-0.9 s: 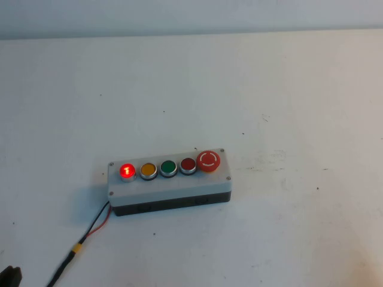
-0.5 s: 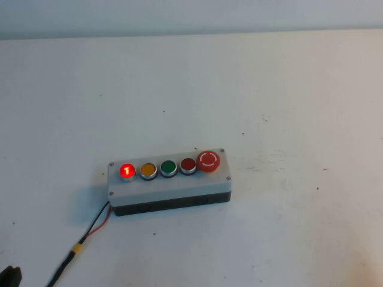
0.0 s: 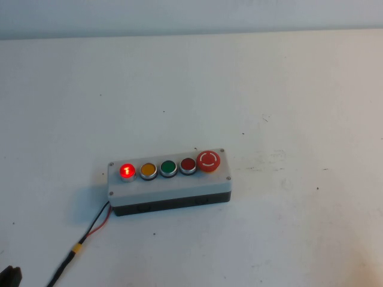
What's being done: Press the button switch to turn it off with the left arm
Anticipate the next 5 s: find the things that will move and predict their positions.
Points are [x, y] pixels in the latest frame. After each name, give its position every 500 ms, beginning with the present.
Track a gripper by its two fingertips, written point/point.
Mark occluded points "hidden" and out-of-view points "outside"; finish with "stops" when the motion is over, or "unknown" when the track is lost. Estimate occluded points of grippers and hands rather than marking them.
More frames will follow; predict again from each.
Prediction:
robot's left gripper: [14, 277]/[14, 277] [13, 262]/[13, 262] outside [15, 233]/[15, 233] [83, 168]/[83, 168] [123, 165]/[123, 165] [126, 168]/[126, 168] [127, 175]/[127, 175] [124, 170]/[124, 170] [124, 172]/[124, 172] [126, 139]/[126, 139]

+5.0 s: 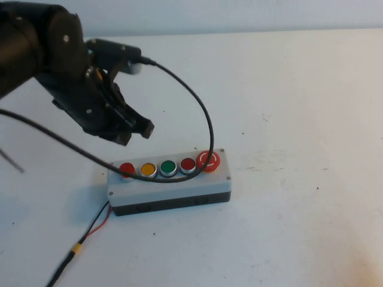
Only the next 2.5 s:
robot's left gripper: [126, 139]/[126, 139] [85, 144]/[85, 144] [64, 184]/[64, 184] outside outside [9, 276]/[9, 276]

